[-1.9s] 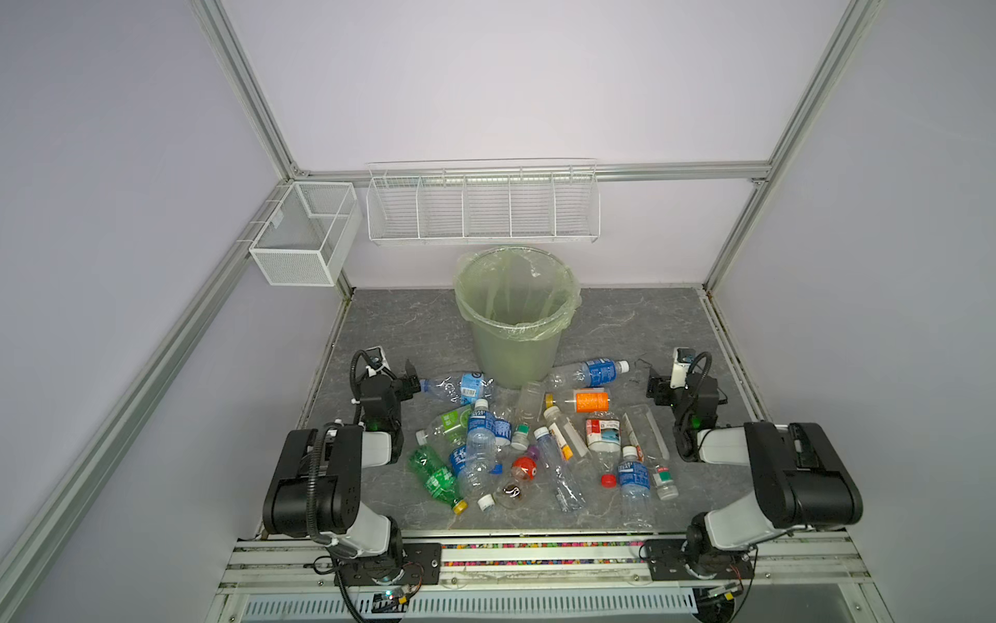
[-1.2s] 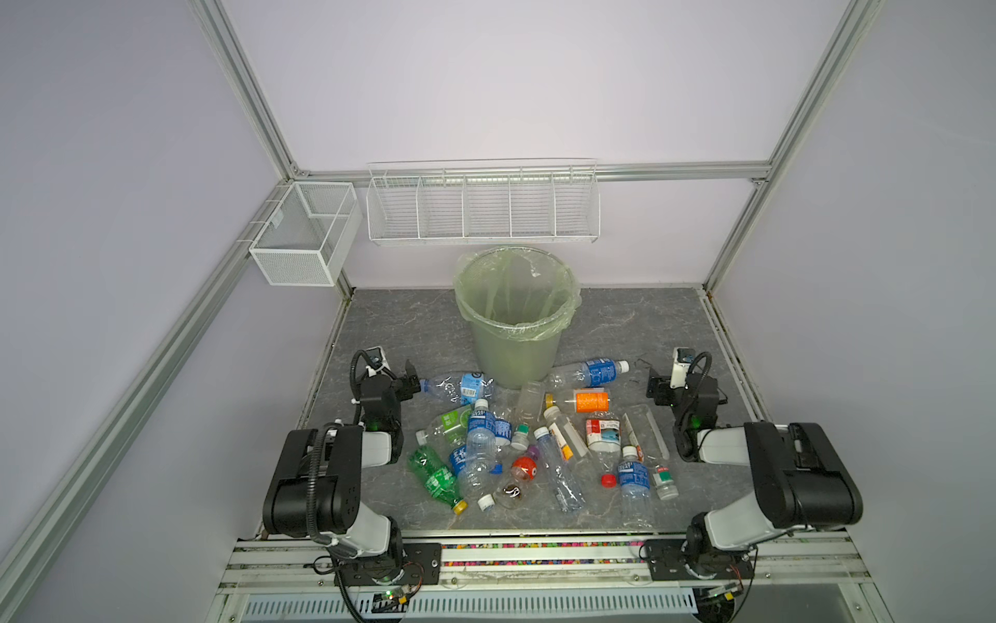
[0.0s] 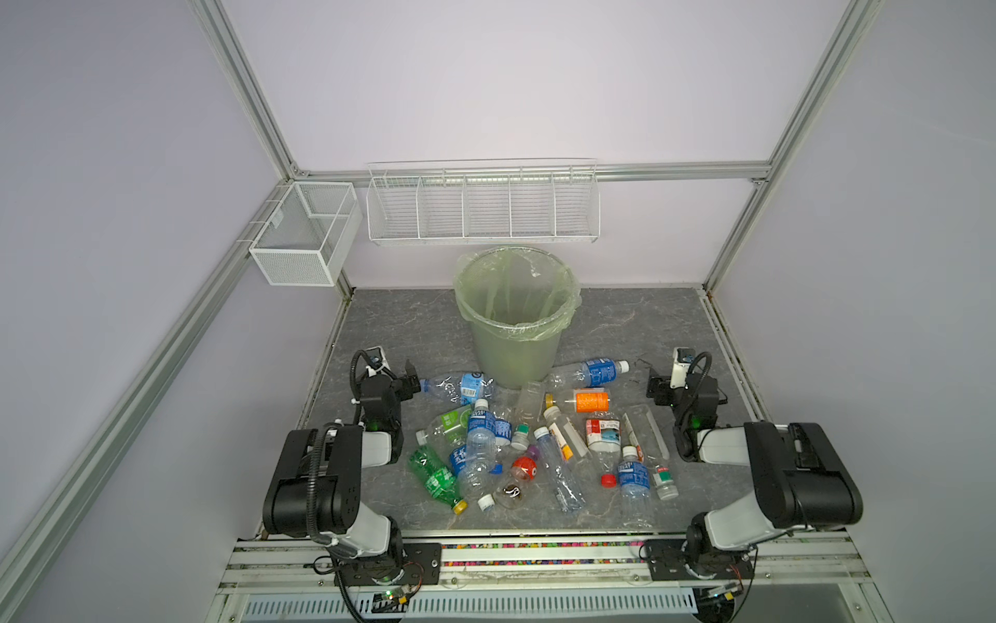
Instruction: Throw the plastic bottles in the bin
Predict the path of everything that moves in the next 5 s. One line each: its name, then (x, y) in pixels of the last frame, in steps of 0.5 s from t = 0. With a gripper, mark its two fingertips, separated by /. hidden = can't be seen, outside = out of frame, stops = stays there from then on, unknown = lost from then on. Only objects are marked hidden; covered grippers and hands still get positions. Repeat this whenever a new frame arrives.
left gripper: (381, 360)/(409, 361) (381, 360)/(409, 361) (381, 360)/(409, 361) (383, 360)/(411, 361) (392, 360)/(418, 360) (402, 361)/(425, 359) (416, 368)/(438, 367) (451, 401)/(474, 411) (472, 422)/(497, 438) stops
right gripper: (650, 368)/(675, 364) (650, 368)/(675, 364) (650, 368)/(675, 364) (648, 368)/(673, 365) (637, 371)/(660, 365) (627, 373)/(648, 366) (614, 382)/(634, 372) (597, 413)/(616, 399) (587, 431)/(605, 416) stops

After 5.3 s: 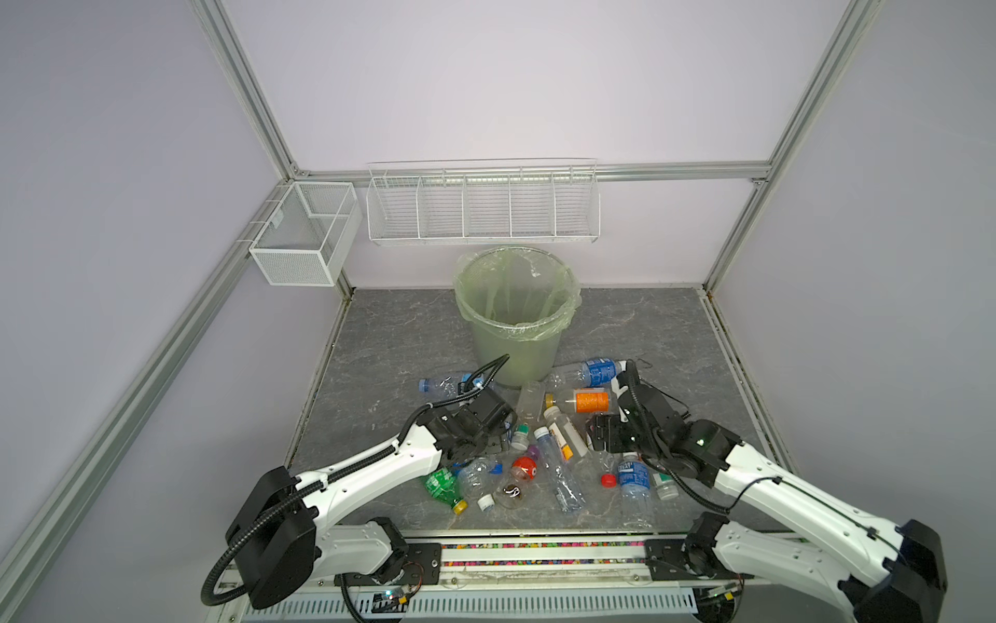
blue-label water bottle: (479, 435) (479, 431) (474, 417) (469, 402) (459, 362) (448, 316) (484, 273) (510, 259) hidden hidden hidden
left gripper: (470, 433)/(500, 439) (468, 431)/(495, 436) (462, 421)/(489, 425) (456, 410)/(484, 415) (443, 373)/(476, 376) (430, 329)/(467, 330) (467, 287)/(502, 289) (499, 271)/(526, 273) (462, 269)/(504, 268) (411, 323)/(459, 324) (412, 395)/(446, 400)
right gripper: (587, 431)/(605, 416) (590, 430)/(608, 414) (593, 428)/(612, 414) (597, 427)/(616, 414) (599, 427)/(618, 415) (601, 428)/(619, 416) (601, 430)/(620, 418) (605, 432)/(625, 422) (607, 434)/(627, 425) (601, 433)/(622, 424) (599, 407)/(616, 391)

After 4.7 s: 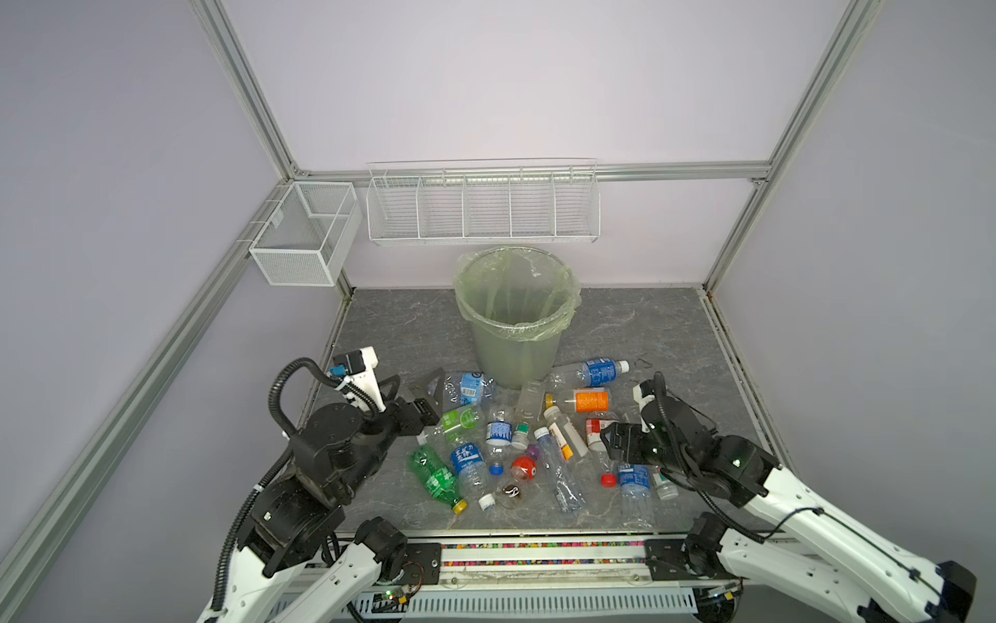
blue-label water bottle: (587, 374) (587, 374) (587, 374) (587, 374) (587, 374) (588, 373) (596, 363) (613, 344) (606, 276) (553, 233) (512, 251)
left gripper: (398, 375)/(440, 378) (423, 412)/(451, 418) (416, 434)/(446, 432) (410, 443)/(438, 436) stops
right gripper: (599, 433)/(619, 422) (599, 385)/(614, 364) (599, 351)/(628, 381) (594, 345)/(624, 385) (588, 343)/(612, 383) (590, 350)/(605, 381) (599, 346)/(610, 371) (614, 325)/(628, 351) (594, 290)/(621, 284) (545, 253)/(571, 251) (502, 259)/(527, 254)

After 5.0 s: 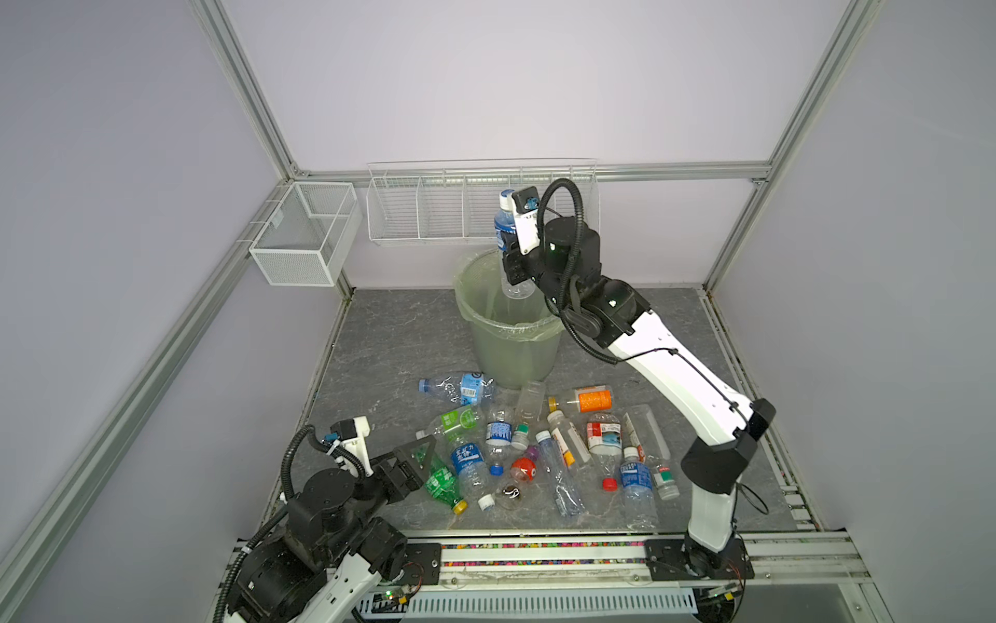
blue-label water bottle: (512, 246) (517, 307) hidden hidden hidden hidden hidden hidden hidden hidden hidden
left gripper: (406, 445)/(434, 438) (405, 445)/(433, 438) (405, 445)/(433, 437) (407, 443)/(435, 437) (410, 440)/(438, 438) (416, 434)/(442, 441) (422, 433)/(447, 444) (425, 433)/(450, 447) stops
right gripper: (503, 259)/(528, 254) (497, 264)/(526, 258) (506, 254)/(532, 249) (514, 263)/(541, 257) (531, 275)/(564, 265) (565, 297)/(606, 283) (607, 352)/(632, 344) (630, 398)/(654, 389) (629, 414)/(655, 410) (625, 420)/(655, 421) (624, 426)/(657, 429)

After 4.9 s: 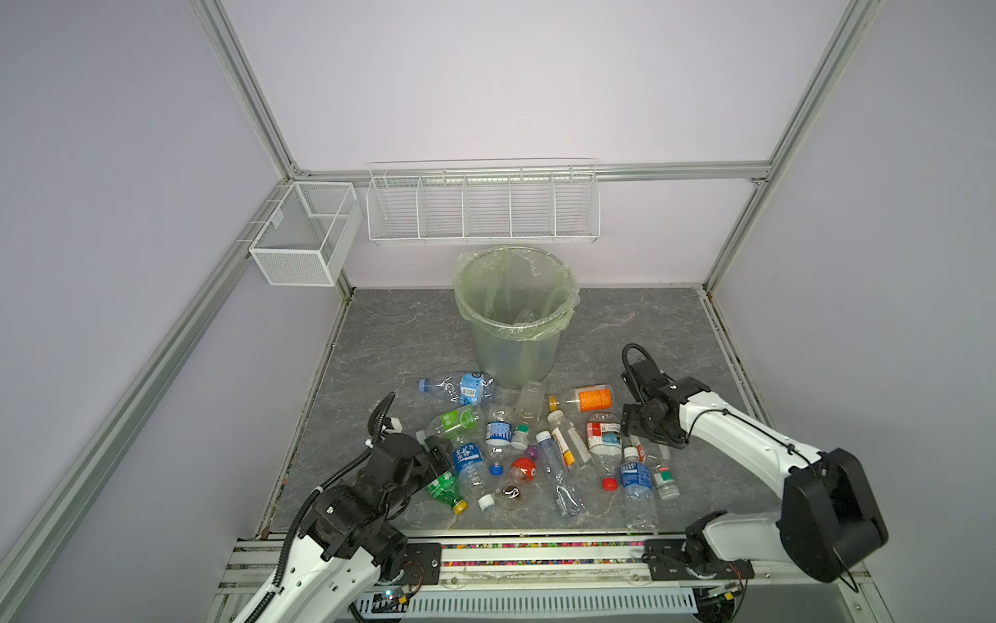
clear bottle with green-white label: (654, 452) (651, 449) (650, 447) (657, 445) (665, 427) (665, 410) (652, 397) (633, 367) (613, 343) (590, 330) (571, 312)
clear bottle with red-white label: (632, 435) hidden hidden hidden hidden (655, 388) (641, 376) (621, 346) (599, 324) (575, 314) (555, 300)
orange-label bottle: (582, 400) (581, 396) (580, 391) (576, 384) (571, 379) stops
blue-label water bottle: (638, 489) (620, 491) (605, 492) stops
right gripper: (622, 425)/(657, 428) (628, 428)/(658, 431) (632, 430)/(660, 433) (637, 426)/(665, 429) (647, 405)/(675, 409) (650, 385)/(679, 386) (633, 372)/(666, 372) (614, 342)/(649, 341) (591, 318)/(630, 317) (565, 309)/(606, 307) (544, 296)/(586, 292)

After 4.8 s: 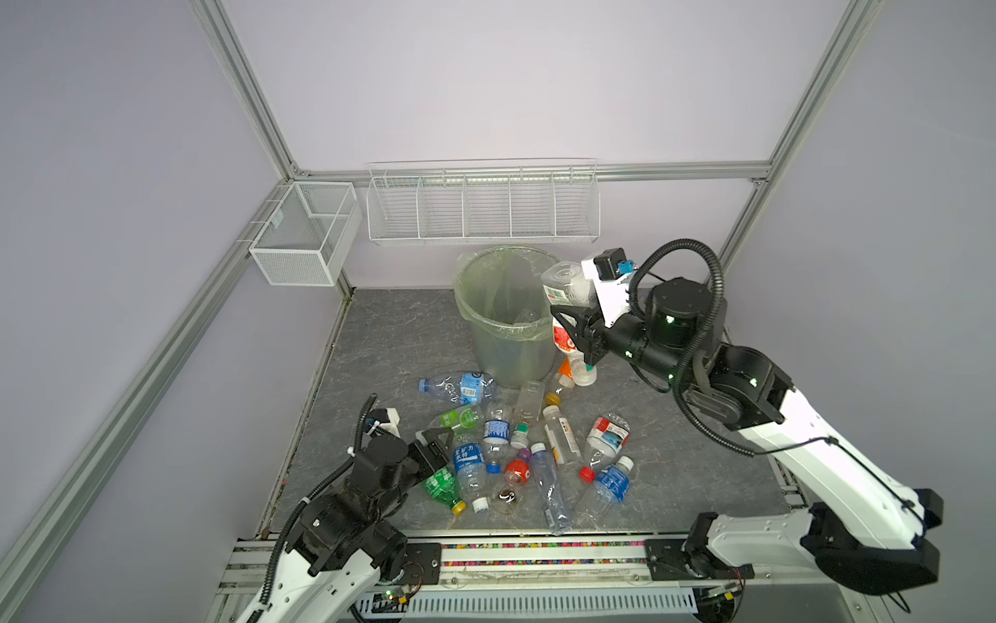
clear bottle with green-white label: (577, 324) (561, 295) (544, 265) (533, 252) (530, 267) (525, 301) (535, 322) stops
clear bottle with red-white label: (562, 311) (545, 282) (528, 253) (518, 238) (516, 255) (510, 302) (526, 324) stops
left gripper: (423, 428)/(448, 435) (419, 430)/(445, 432) (414, 431)/(441, 430) (409, 433)/(438, 429) (406, 437)/(435, 432) (404, 438)/(434, 432) (409, 434)/(438, 430) (415, 429)/(443, 428) (422, 422)/(449, 424) (428, 415)/(455, 420) (432, 413)/(458, 419)
right gripper: (551, 308)/(593, 304) (535, 278)/(575, 275) (519, 248)/(557, 246) (510, 233)/(545, 232) (511, 244)/(542, 241) (513, 262)/(543, 257) (547, 261)/(579, 254) (577, 304)/(612, 296) (583, 343)/(612, 333) (589, 383)/(613, 371) (577, 413)/(596, 397)

